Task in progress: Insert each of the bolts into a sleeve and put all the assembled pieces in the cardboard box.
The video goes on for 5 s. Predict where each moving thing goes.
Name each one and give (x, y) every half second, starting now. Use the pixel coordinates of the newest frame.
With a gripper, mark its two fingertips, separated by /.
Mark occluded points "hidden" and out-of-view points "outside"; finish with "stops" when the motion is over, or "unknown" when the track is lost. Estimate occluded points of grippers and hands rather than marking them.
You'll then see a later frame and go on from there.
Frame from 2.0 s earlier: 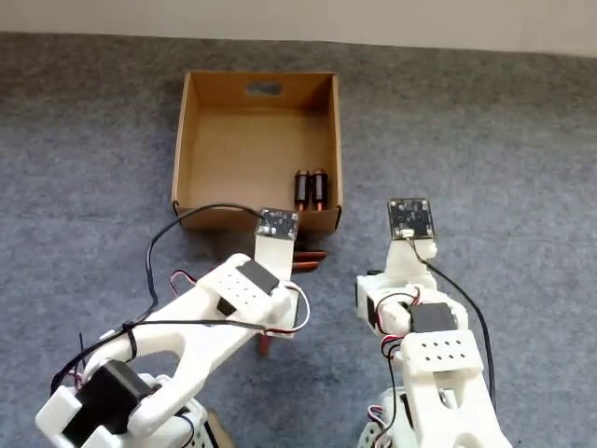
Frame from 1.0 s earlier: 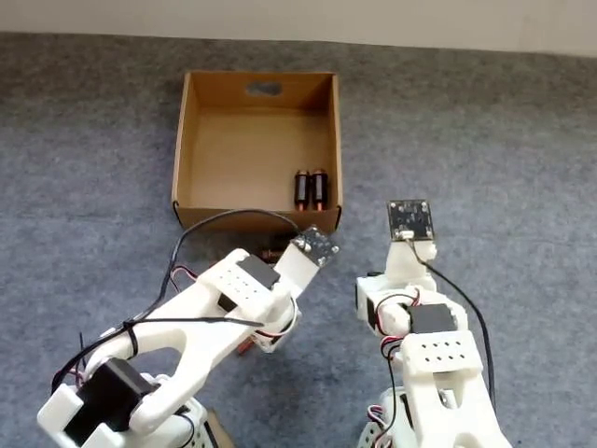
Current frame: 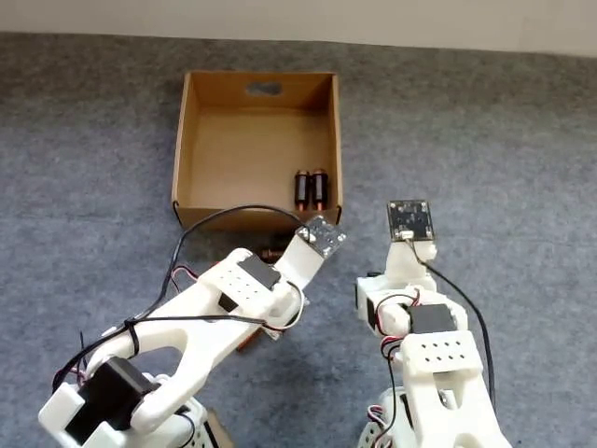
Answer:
copper bolt: (261, 326) (260, 328) hidden (310, 191) (324, 168) (355, 170) (371, 170) (370, 161) (354, 140) (359, 145) (366, 151)
black sleeve: (375, 286) (379, 259) (387, 224) (389, 206) (387, 208) (387, 208) (387, 208) (387, 208) (387, 208) (385, 217) (381, 222)
left gripper: (265, 313)/(275, 322) (268, 295)/(279, 304) (283, 239)/(297, 247) (301, 186)/(319, 195) (315, 162)/(336, 172) (348, 162)/(368, 172) (366, 162)/(385, 171) (364, 152)/(383, 161) (347, 132)/(368, 141) (352, 137)/(374, 146) (359, 144)/(381, 153)
right gripper: (367, 284)/(383, 284) (370, 257)/(390, 257) (375, 222)/(399, 223) (377, 205)/(401, 206) (375, 207)/(399, 209) (375, 207)/(398, 209) (375, 208)/(399, 209) (376, 208)/(399, 210) (375, 208)/(398, 210) (372, 216)/(396, 218) (368, 221)/(392, 223)

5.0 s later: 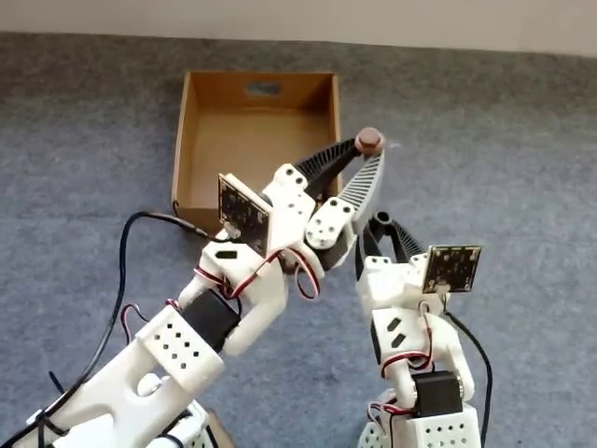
copper bolt: (366, 151) (367, 152) (372, 161) (384, 173) (379, 165) (390, 176) (392, 177) (390, 186) (390, 194) (391, 201) hidden
left gripper: (359, 144)/(381, 153) (360, 145)/(382, 154) (366, 154)/(387, 163) (379, 164)/(398, 174) (374, 156)/(392, 165) (387, 167)/(405, 177) (388, 169)/(406, 178) (385, 176)/(403, 184) (385, 184)/(403, 191) (385, 191)/(404, 198) (385, 192)/(405, 201)

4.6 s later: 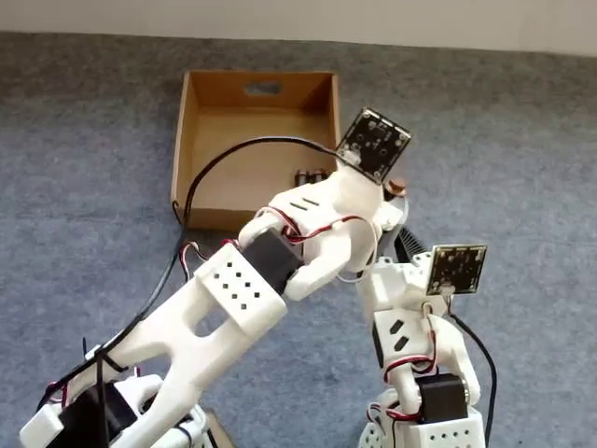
copper bolt: (391, 203) hidden hidden hidden (382, 227) (362, 197) (331, 147) (300, 133) (284, 166) (284, 182) (282, 186)
black sleeve: hidden hidden hidden hidden (382, 227) (362, 197) (331, 148) (312, 119) hidden hidden hidden
left gripper: (385, 192)/(404, 200) (385, 192)/(405, 201) (384, 191)/(406, 202) (307, 212)/(329, 220) (210, 238)/(232, 241) (175, 254)/(196, 255) (182, 263)/(200, 264) (187, 268)/(202, 270) stops
right gripper: (373, 222)/(396, 224) (373, 222)/(396, 224) (373, 222)/(396, 224) (371, 223)/(395, 225) (369, 224)/(393, 226) (349, 195)/(374, 197) (318, 148)/(343, 147) (289, 136)/(311, 133) (276, 169)/(292, 166) (275, 184)/(292, 181) (273, 187)/(290, 185)

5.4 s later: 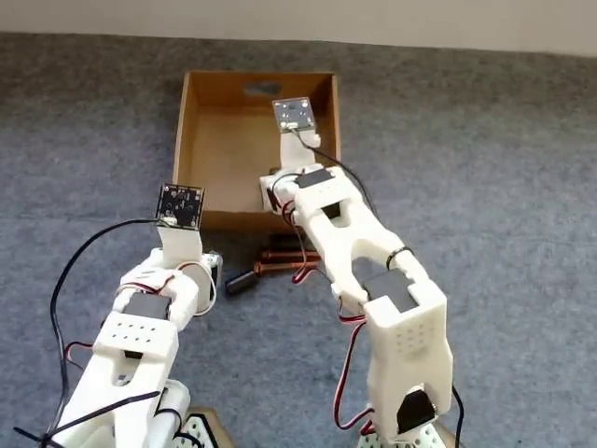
left gripper: (187, 268)/(202, 270) (187, 268)/(202, 270) (187, 268)/(202, 270) (178, 267)/(194, 268) (169, 267)/(185, 267) (160, 266)/(176, 265) (141, 266)/(157, 262) (123, 266)/(137, 259) stops
right gripper: (271, 190)/(291, 188) (270, 181)/(295, 176) (320, 124)/(345, 121) (309, 177)/(333, 171) (299, 231)/(320, 220) (288, 284)/(308, 270) (253, 303)/(271, 287) (238, 300)/(255, 285) (232, 292)/(248, 274) (241, 296)/(250, 272) (243, 294)/(250, 271)

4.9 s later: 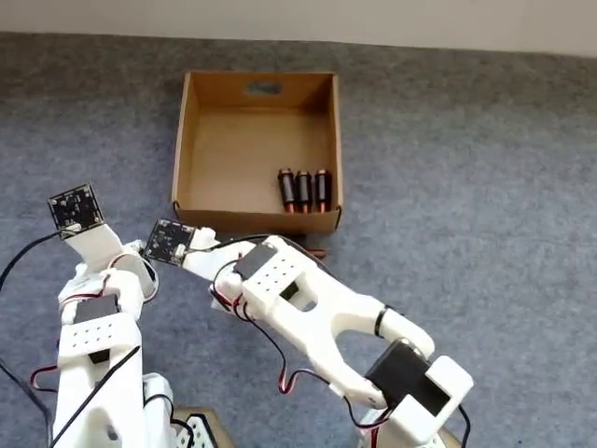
right gripper: (243, 295)/(251, 272) (243, 290)/(248, 267) (243, 294)/(243, 270) (246, 289)/(250, 273) (275, 285)/(287, 273) (363, 301)/(379, 295) (388, 307)/(405, 304) (378, 311)/(395, 307) (380, 313)/(396, 306) (380, 316)/(396, 309) (381, 318)/(397, 311)

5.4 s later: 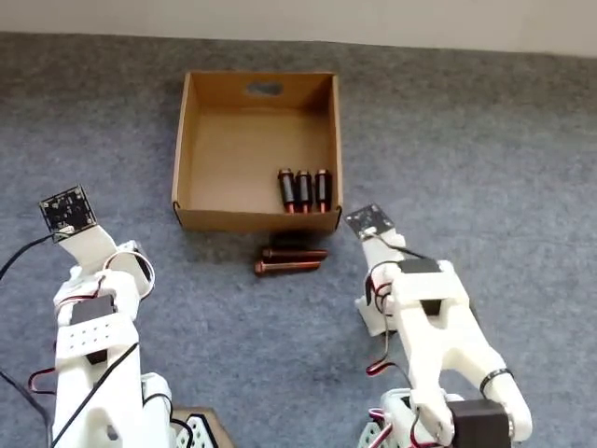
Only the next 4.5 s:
black sleeve: hidden hidden (386, 271) (384, 279) (383, 285) stops
copper bolt: (287, 267) (288, 268) (288, 268) (288, 268) (288, 268) (288, 268) (279, 269) (270, 271) (266, 273) (265, 275)
left gripper: (119, 266)/(133, 259) (131, 266)/(146, 261) (184, 268)/(201, 272) (212, 272)/(233, 277) (232, 267)/(269, 269) (230, 263)/(276, 265) (231, 265)/(264, 267) (232, 266)/(253, 268) (231, 269)/(247, 272) (229, 274)/(245, 279)
right gripper: (382, 320)/(397, 314) (383, 313)/(399, 308) (377, 271)/(395, 270) (376, 278)/(394, 277) (375, 283)/(392, 283) stops

